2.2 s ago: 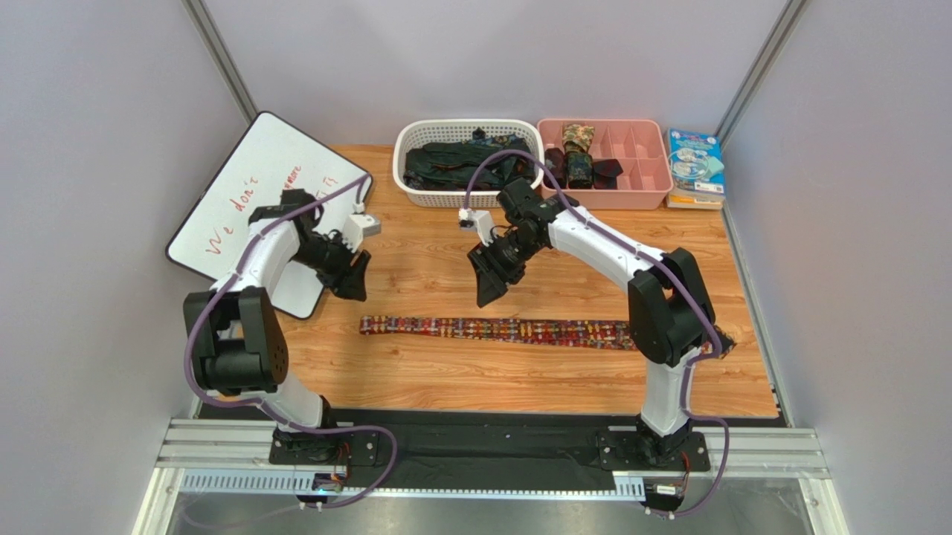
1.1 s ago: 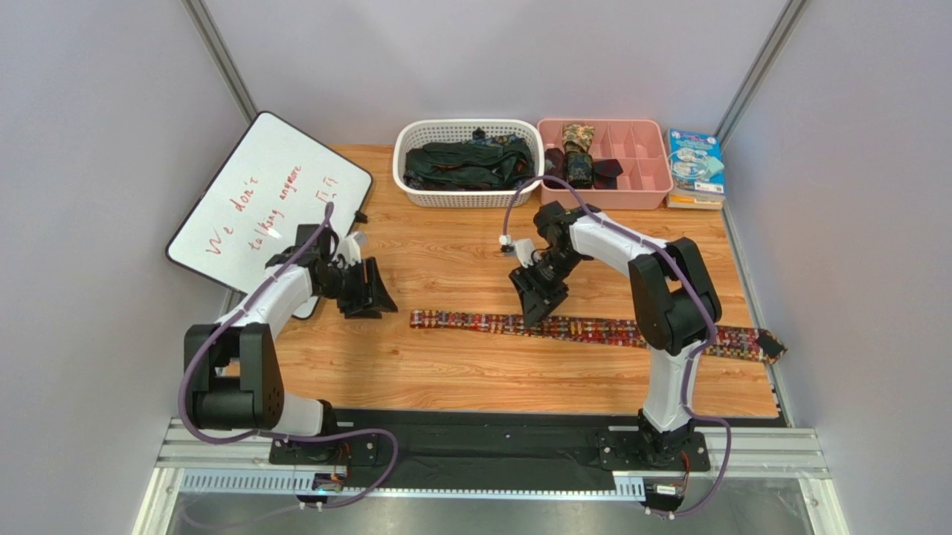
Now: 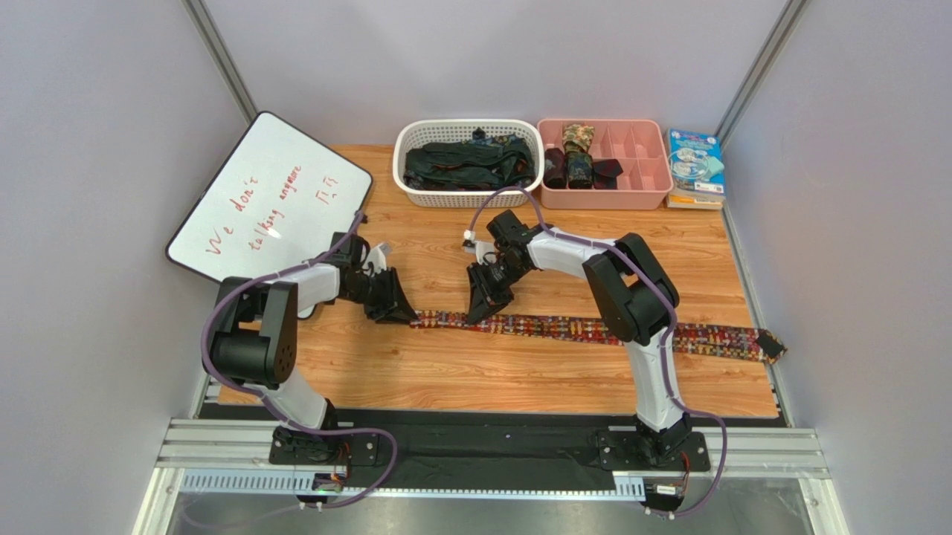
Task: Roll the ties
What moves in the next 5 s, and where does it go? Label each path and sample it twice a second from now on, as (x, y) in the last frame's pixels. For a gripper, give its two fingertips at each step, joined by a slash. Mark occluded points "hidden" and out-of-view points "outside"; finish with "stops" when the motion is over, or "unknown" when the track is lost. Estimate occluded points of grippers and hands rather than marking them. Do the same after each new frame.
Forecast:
robot's left gripper: (411, 321)/(417, 318) (424, 306)/(424, 306) (421, 308)/(421, 308) (419, 309)/(419, 309) (422, 309)/(422, 309) (435, 306)/(435, 306) (443, 312)/(443, 312) (449, 311)/(451, 311) stops
robot's right gripper: (470, 323)/(472, 323) (469, 323)/(471, 323) (458, 309)/(460, 309) (440, 324)/(441, 324) (442, 316)/(443, 316) (444, 320)/(445, 320) (460, 313)/(463, 313) (459, 316)/(468, 317) stops

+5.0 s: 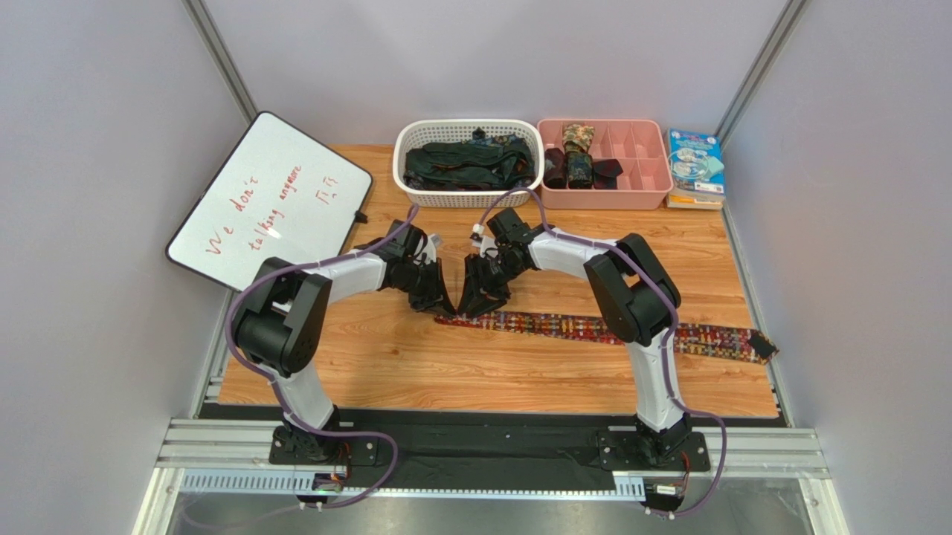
robot's left gripper: (455, 314)/(455, 314) (454, 315)/(454, 315) (436, 303)/(447, 300) (432, 312)/(443, 310) (454, 311)/(454, 311) (459, 317)/(459, 317) (460, 317)/(460, 317) (461, 317)/(461, 317) (461, 317)/(461, 317) (461, 317)/(461, 317) (432, 296)/(444, 298)

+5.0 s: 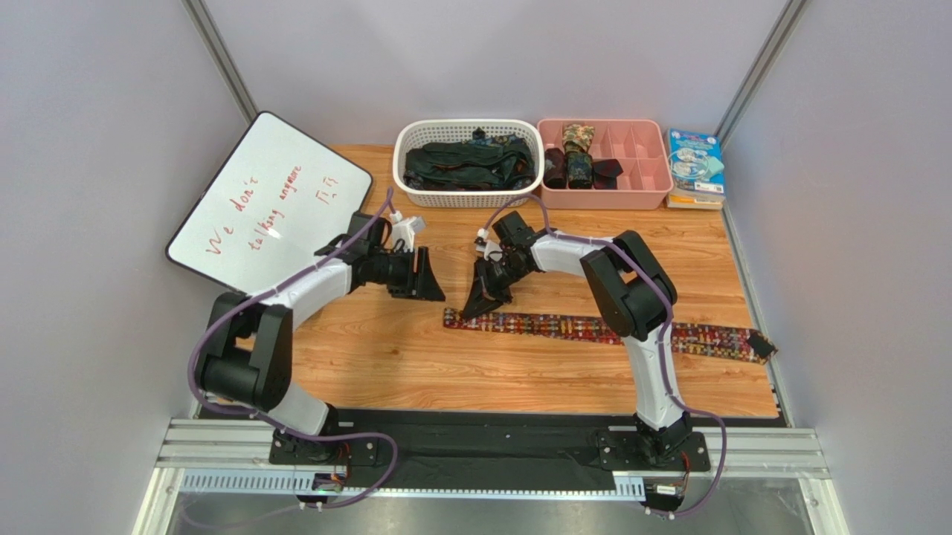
multicoloured patterned tie: (617, 331) (622, 334) (630, 337) stops
robot's left gripper: (433, 298)/(445, 299) (432, 309)/(436, 329) (461, 309)/(464, 335) (469, 343)/(475, 368) (475, 340)/(481, 365) (479, 343)/(483, 357) (484, 343)/(487, 360) (488, 348)/(489, 353) (490, 346)/(491, 351) (486, 342)/(490, 357) (481, 337)/(491, 363)
robot's right gripper: (465, 317)/(465, 317) (470, 324)/(470, 324) (484, 339)/(484, 339) (491, 346)/(491, 346) (494, 346)/(494, 346) (494, 345)/(494, 345) (494, 345)/(494, 345) (492, 338)/(501, 340) (492, 338)/(503, 342) (495, 348)/(495, 348) (501, 347)/(501, 347)

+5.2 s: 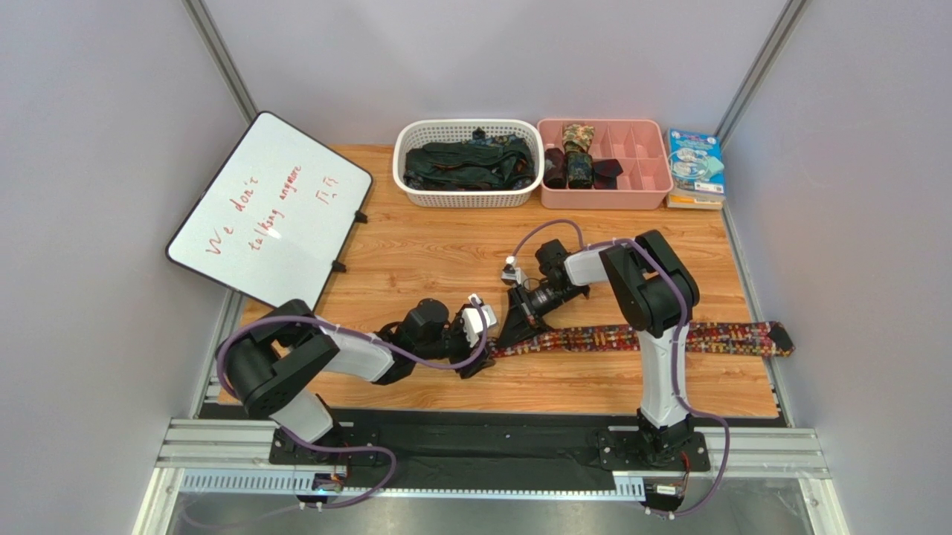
robot's left gripper: (485, 338)/(495, 362) (497, 344)/(497, 345) (494, 343)/(494, 343) (493, 342)/(494, 343) (490, 337)/(494, 349) (479, 331)/(488, 352) (495, 335)/(498, 345) (498, 339)/(498, 342) (501, 340)/(501, 343) (497, 340)/(498, 344) (478, 330)/(487, 349)
robot's right gripper: (500, 346)/(500, 346) (502, 343)/(502, 343) (504, 325)/(509, 327) (493, 336)/(500, 339) (493, 341)/(493, 341) (496, 339)/(496, 339) (501, 336)/(501, 336) (510, 333)/(514, 336) (506, 333)/(513, 337) (499, 337)/(504, 341) (500, 336)/(500, 336)

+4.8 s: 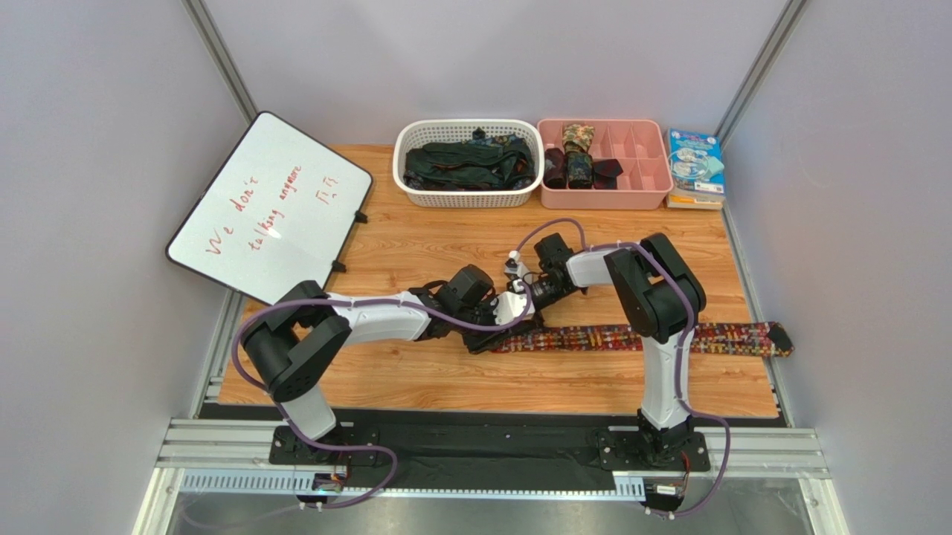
robot's left gripper: (493, 334)/(497, 348) (482, 329)/(493, 355) (504, 332)/(510, 354) (502, 328)/(504, 341) (494, 324)/(496, 349) (506, 316)/(509, 340) (501, 331)/(501, 334) (498, 328)/(499, 333) (496, 329)/(497, 335) (494, 324)/(496, 342) (486, 320)/(489, 343)
robot's right gripper: (494, 338)/(494, 338) (503, 337)/(503, 337) (506, 339)/(506, 339) (507, 333)/(507, 333) (511, 334)/(511, 334) (515, 333)/(515, 333) (520, 335)/(520, 335) (519, 327)/(525, 330) (513, 317)/(522, 326) (515, 333)/(515, 333) (518, 332)/(518, 332)

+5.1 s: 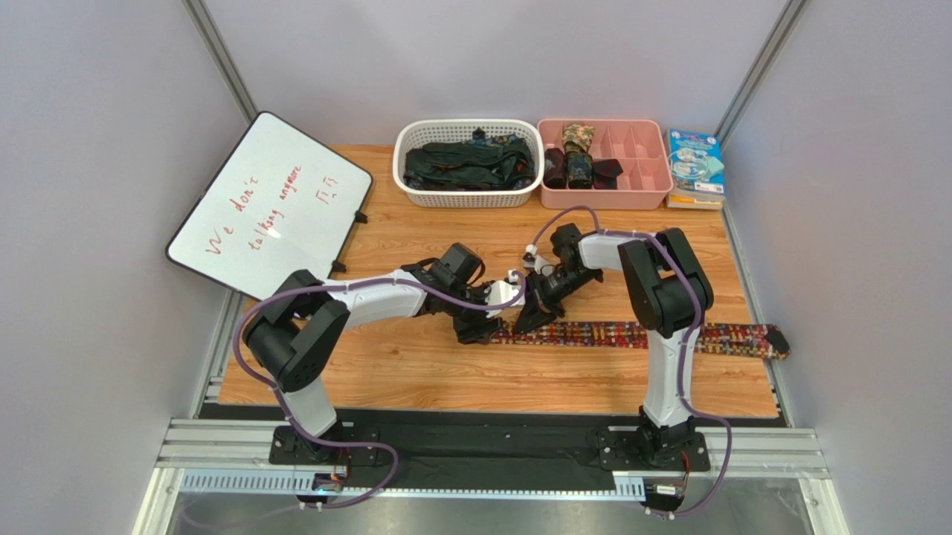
robot's left gripper: (487, 322)/(489, 342) (505, 325)/(505, 332) (515, 325)/(516, 334) (513, 327)/(513, 337) (512, 326)/(512, 337) (492, 316)/(496, 339) (498, 313)/(501, 343) (517, 328)/(517, 336) (504, 325)/(504, 333) stops

